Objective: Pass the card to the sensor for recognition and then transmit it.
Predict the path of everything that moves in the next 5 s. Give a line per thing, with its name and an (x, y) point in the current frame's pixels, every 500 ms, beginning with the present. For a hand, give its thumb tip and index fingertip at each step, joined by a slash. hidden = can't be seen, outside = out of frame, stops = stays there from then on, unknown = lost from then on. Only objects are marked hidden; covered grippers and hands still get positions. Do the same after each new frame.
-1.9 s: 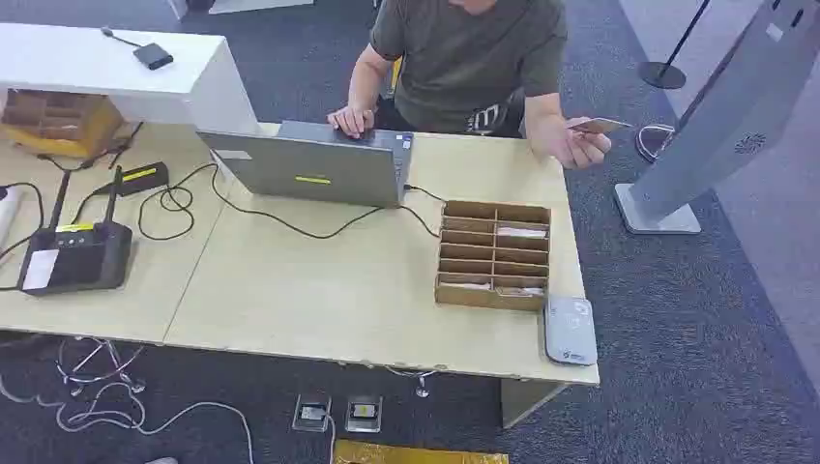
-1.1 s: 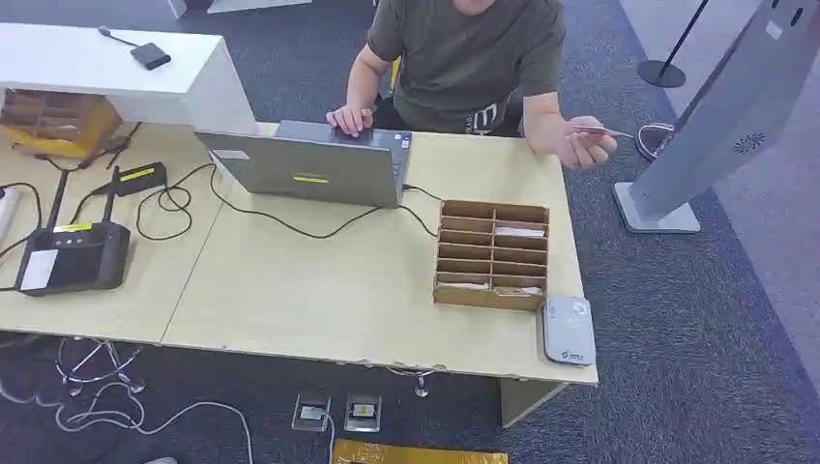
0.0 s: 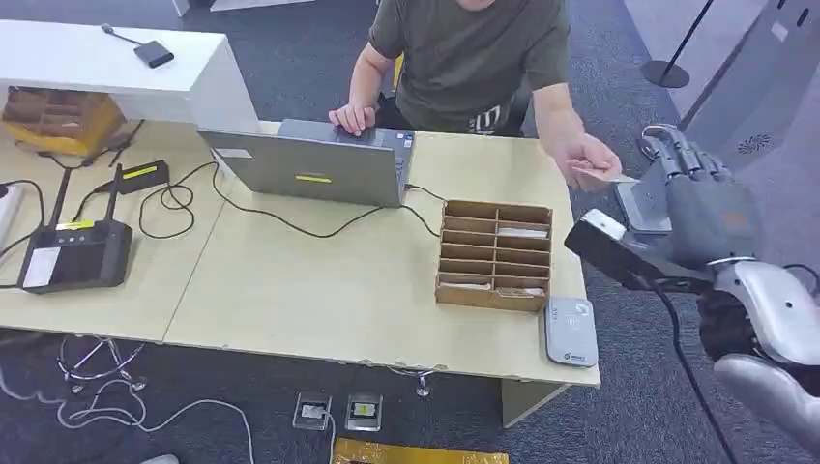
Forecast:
gold patterned card: (605, 174) (606, 247) (625, 237) (620, 254) (609, 279) (600, 309) (592, 322) (594, 327) (599, 330) stops
robot hand: (621, 190)/(647, 137) (624, 187)/(627, 170) (625, 232)/(635, 213) (616, 243)/(627, 225) (605, 264)/(613, 248) (594, 300)/(603, 284) (584, 316)/(594, 298) (586, 322)/(596, 305) (591, 328)/(602, 311) stops
human hand on the right: (614, 169)/(592, 176) (605, 227)/(615, 231) (627, 229)/(612, 240) (519, 173)/(512, 185) (454, 147)/(453, 159) (452, 154)/(452, 166) stops

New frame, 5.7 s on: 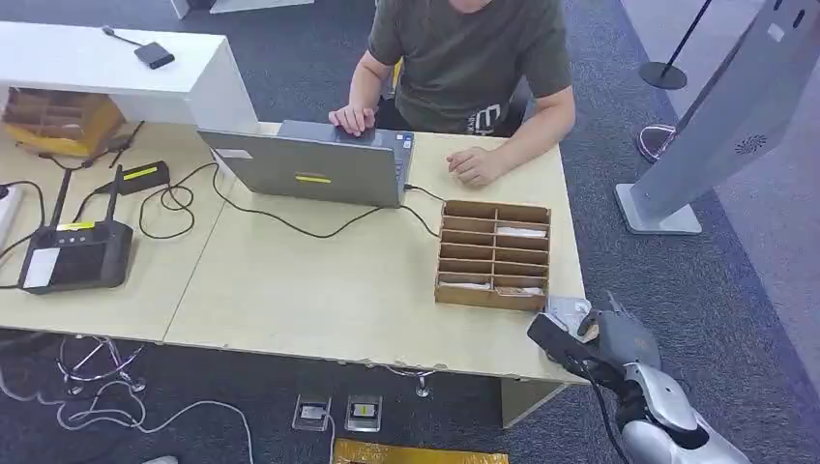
gold patterned card: (591, 333) (599, 317) (621, 268) (628, 221) (547, 191) (502, 196) (496, 183) (478, 165) (461, 174) stops
robot hand: (580, 331)/(594, 314) (590, 312)/(602, 295) (613, 258)/(626, 241) (621, 207)/(634, 189) (539, 179)/(550, 158) (495, 196)/(505, 174) (504, 228)/(524, 183) (515, 258)/(548, 189) (521, 284)/(557, 212) (517, 298)/(547, 224) (515, 310)/(537, 237)
human hand on the right: (448, 158)/(450, 169) (448, 158)/(450, 169) (449, 158)/(450, 169) (478, 148)/(483, 159) (489, 156)/(504, 166) (484, 185)/(499, 194) (491, 173)/(493, 185) (478, 158)/(476, 171) (453, 173)/(459, 185) stops

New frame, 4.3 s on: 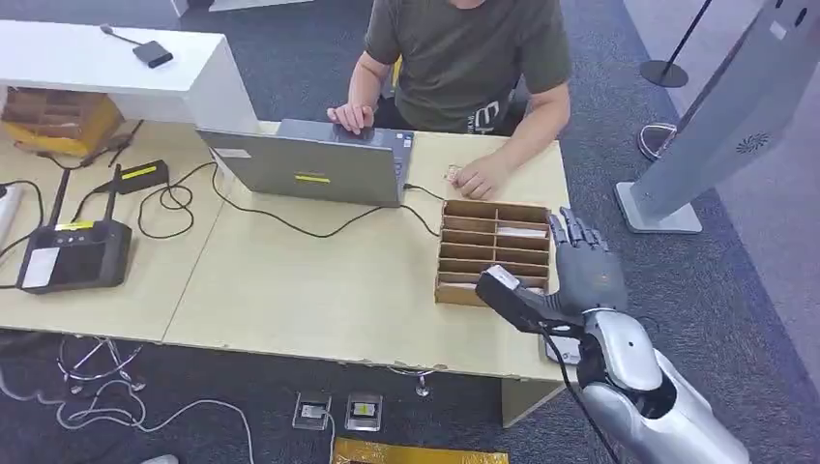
white card: hidden (520, 294) (520, 294) (520, 294) (520, 294) (520, 294) (520, 294) (520, 294) (520, 294) (519, 297) (516, 310)
robot hand: (519, 290)/(554, 215) (515, 310)/(537, 236) (515, 310)/(538, 238) (515, 311)/(538, 240) (517, 314)/(540, 242) (523, 320)/(548, 251) (520, 322)/(545, 255) (515, 324)/(537, 256) (518, 320)/(538, 258) (523, 312)/(535, 266) (524, 297)/(530, 276)

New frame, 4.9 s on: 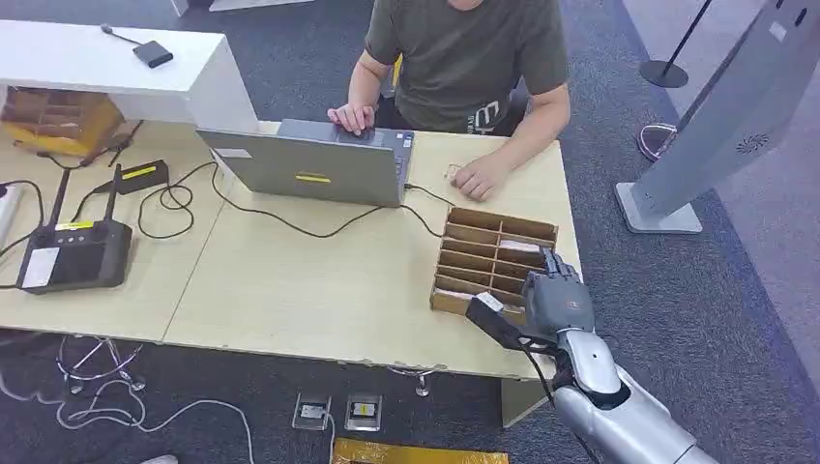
robot hand: (525, 297)/(532, 276) (520, 296)/(525, 276) (536, 291)/(547, 240) (568, 274)/(585, 200) (565, 278)/(577, 197) (538, 300)/(542, 212) (510, 321)/(515, 231) (500, 326)/(505, 243) (490, 330)/(496, 255) (492, 329)/(500, 258) (498, 324)/(507, 252)
human hand on the right: (452, 178)/(460, 190) (451, 178)/(459, 190) (451, 178)/(459, 190) (453, 178)/(459, 190) (463, 190)/(469, 201) (476, 205)/(480, 216) (477, 203)/(473, 217) (467, 192)/(467, 207) (457, 182)/(461, 197) stops

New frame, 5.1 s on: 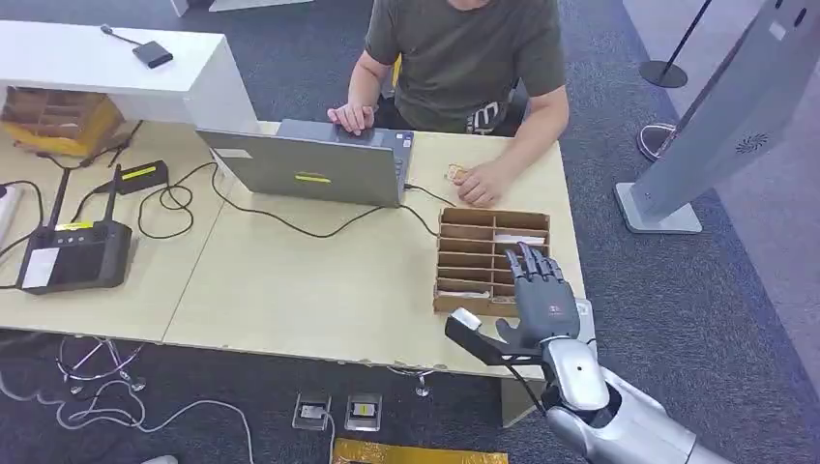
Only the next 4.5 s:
white card: (518, 301) (518, 301) (518, 301) (518, 301) hidden hidden (518, 222) (521, 208) (501, 191) (486, 115)
robot hand: (500, 323)/(509, 251) (500, 327)/(509, 258) (499, 327)/(509, 260) (500, 309)/(506, 279) (496, 303)/(500, 283) (497, 272)/(503, 252) (510, 210)/(518, 191) (514, 188)/(524, 173) (491, 192)/(498, 174) (442, 208)/(466, 127)
human hand on the right: (455, 179)/(460, 195) (455, 179)/(460, 195) (455, 179)/(460, 195) (455, 179)/(460, 195) (455, 180)/(460, 196) (455, 179)/(460, 194) (466, 158)/(477, 172) (484, 150)/(505, 183) (495, 168)/(505, 183) (488, 121)/(489, 132)

